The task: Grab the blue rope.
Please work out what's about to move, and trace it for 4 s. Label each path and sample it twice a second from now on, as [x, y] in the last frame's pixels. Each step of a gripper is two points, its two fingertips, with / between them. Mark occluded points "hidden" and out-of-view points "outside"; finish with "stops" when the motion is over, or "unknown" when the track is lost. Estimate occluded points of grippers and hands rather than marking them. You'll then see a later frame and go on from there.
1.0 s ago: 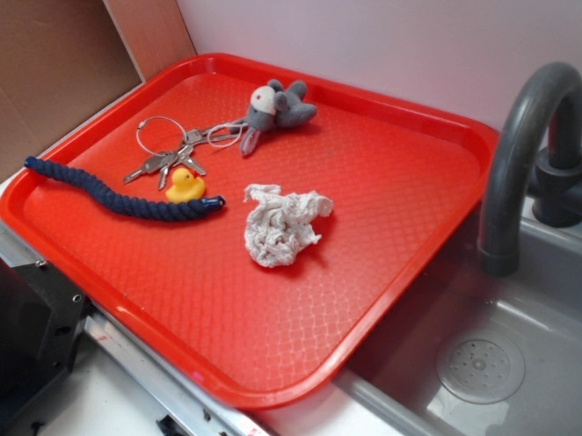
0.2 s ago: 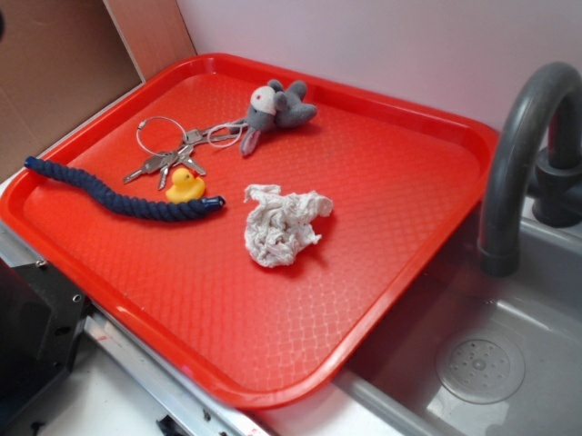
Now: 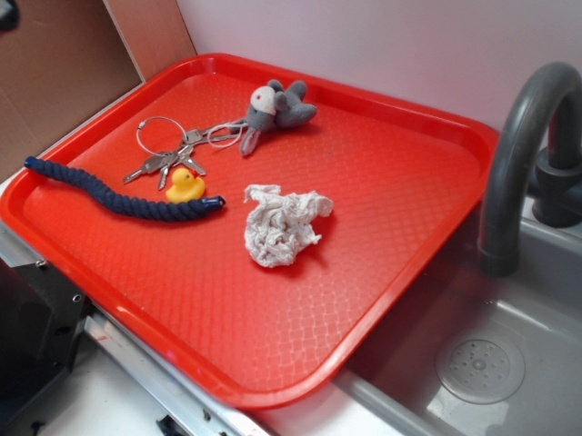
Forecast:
blue rope: [120, 202] [120, 202] [120, 202] [120, 202] [120, 202] [117, 205] [115, 208] [102, 171] [84, 109]
robot's right gripper: outside/[16, 38] [29, 137]/[91, 89] [58, 173]/[111, 128] [61, 202]/[115, 164] [65, 216]/[117, 179] [74, 212]/[115, 184] [84, 209]/[108, 192] [87, 152]/[110, 139] [87, 30]/[109, 18]

